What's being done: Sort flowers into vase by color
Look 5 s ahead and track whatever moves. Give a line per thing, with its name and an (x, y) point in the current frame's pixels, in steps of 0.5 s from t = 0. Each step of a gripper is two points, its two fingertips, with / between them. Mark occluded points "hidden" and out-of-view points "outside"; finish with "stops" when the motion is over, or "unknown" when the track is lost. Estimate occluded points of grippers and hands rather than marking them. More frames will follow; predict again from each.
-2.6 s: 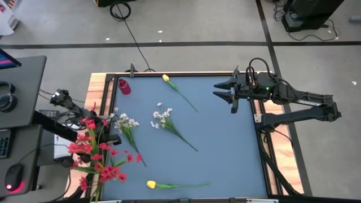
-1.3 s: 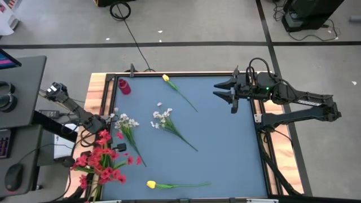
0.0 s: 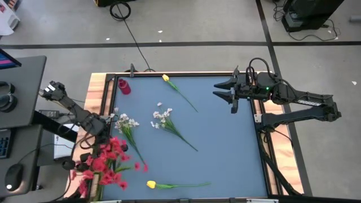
robot's left gripper: (114, 173)/(103, 176) (111, 173)/(99, 176) (107, 173)/(93, 176) (101, 169)/(88, 172) (110, 164)/(98, 169) (110, 158)/(99, 164) (117, 133)/(109, 142) (137, 122)/(135, 130) (150, 107)/(153, 111) (150, 104)/(155, 106) (148, 101)/(153, 103)
robot's right gripper: (213, 92)/(214, 86) (213, 92)/(214, 86) (213, 93)/(214, 86) (213, 92)/(214, 86) (213, 92)/(214, 86) (213, 92)/(214, 86) (213, 92)/(214, 86) (213, 92)/(214, 86) (213, 92)/(214, 85) (212, 83)/(213, 77) (190, 85)/(193, 83)

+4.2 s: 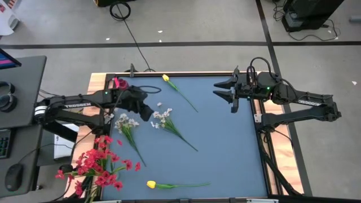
yellow tulip: (177, 90) (177, 90) (177, 90) (177, 90) (177, 90) (174, 83) (161, 65) (151, 58) (140, 59) (130, 59) (117, 58)
robot's left gripper: (150, 108)/(154, 111) (148, 102)/(153, 104) (148, 98)/(153, 100) (147, 87)/(151, 88) (148, 87)/(153, 89) (150, 86)/(155, 87) (155, 78)/(159, 79) (158, 61)/(160, 64) (158, 61)/(159, 62) (140, 62)/(140, 62) (112, 60)/(112, 60)
robot's right gripper: (213, 92)/(214, 85) (205, 77)/(208, 73) (186, 88)/(190, 86) (183, 93)/(186, 90) (183, 99)/(186, 96) (187, 98)/(188, 98) (168, 74)/(168, 74) (163, 73)/(163, 73) (164, 75)/(164, 74) (174, 78)/(176, 75) (173, 77)/(175, 73)

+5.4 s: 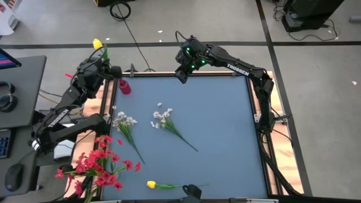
yellow tulip: (106, 58) (109, 61) (114, 71) (118, 79) (116, 79) (115, 78) hidden hidden hidden hidden hidden
white flower bunch: (170, 125) (170, 125) (170, 125) (170, 125) (170, 125) (170, 125) (170, 125) (170, 125) (170, 125) (169, 126) (165, 117)
robot's left gripper: (108, 59)/(108, 59) (111, 62)/(112, 62) (112, 70)/(119, 70) (113, 74)/(120, 75) (96, 66)/(104, 68) (121, 65)/(125, 69) (142, 77)/(145, 81) (145, 76)/(147, 81) (145, 77)/(147, 80) (145, 84)/(147, 87) (144, 86)/(147, 89)
robot's right gripper: (173, 77)/(175, 73) (173, 76)/(175, 73) (176, 79)/(178, 75) (175, 82)/(177, 78) (176, 88)/(178, 84) (182, 103)/(184, 99) (184, 113)/(187, 109) (185, 120)/(187, 116) (176, 127)/(178, 122) (174, 136)/(176, 130) (172, 127)/(172, 126)

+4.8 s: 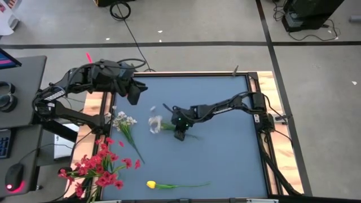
white flower bunch: (168, 126) (161, 103) (161, 78) (161, 69) (159, 70) (146, 63) (120, 46) (115, 48) (114, 48) (111, 51) (89, 56)
robot's left gripper: (145, 85)/(147, 88) (144, 85)/(146, 88) (143, 82)/(148, 87) (158, 72)/(163, 81) (166, 73)/(168, 78) (150, 65)/(151, 65) (123, 48)/(123, 48) (116, 49)/(116, 49) (116, 50)/(117, 50) (114, 54)/(114, 54) (93, 58)/(94, 58)
robot's right gripper: (174, 133)/(175, 131) (166, 108)/(167, 108) (163, 82)/(163, 81) (165, 80)/(165, 80) (164, 83)/(164, 82) (163, 87)/(163, 84) (163, 87)/(164, 84) (163, 88)/(164, 84) (164, 89)/(164, 85) (165, 86)/(165, 83) (165, 86)/(165, 83)

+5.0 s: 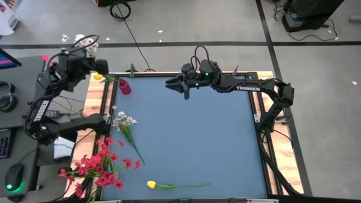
white flower bunch: (89, 56) (114, 48) (113, 54) (112, 56) (113, 57) (113, 56) (114, 56) (114, 58) (116, 61) (121, 64) (124, 66)
robot's left gripper: (93, 58)/(94, 58) (115, 50)/(116, 50) (117, 54)/(118, 54) (115, 56)/(115, 56) (114, 55)/(114, 56) (113, 56)/(114, 56) (113, 55)/(113, 55) (115, 58)/(116, 58) (112, 61)/(117, 62) (101, 61)/(113, 63) (93, 57)/(104, 59)
robot's right gripper: (165, 86)/(165, 83) (165, 88)/(165, 85) (165, 88)/(165, 85) (166, 89)/(166, 85) (167, 88)/(167, 85) (167, 88)/(167, 85) (167, 88)/(167, 85) (166, 90)/(167, 87) (166, 93)/(166, 90) (167, 94)/(167, 90) (166, 99)/(167, 95)

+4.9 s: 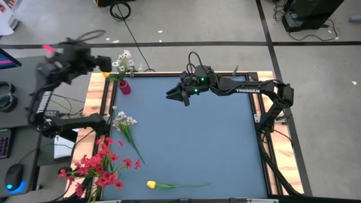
white flower bunch: (126, 130) (126, 130) (126, 130) (126, 130) (126, 130) (128, 129) (138, 122) (142, 120) (141, 119) (139, 120) (144, 112)
robot's left gripper: (94, 59)/(105, 60) (94, 67)/(101, 68) (109, 71)/(112, 73) (121, 95)/(122, 98) (122, 103)/(122, 106) (121, 98)/(122, 102) stops
robot's right gripper: (166, 97)/(166, 93) (168, 104)/(170, 101) (168, 119)/(171, 116) (148, 134)/(151, 131) (131, 143)/(134, 136) (132, 149)/(135, 138) (142, 138)/(147, 128) (138, 133)/(146, 127) (142, 134)/(148, 129) (146, 134)/(146, 134) (151, 119)/(151, 119)

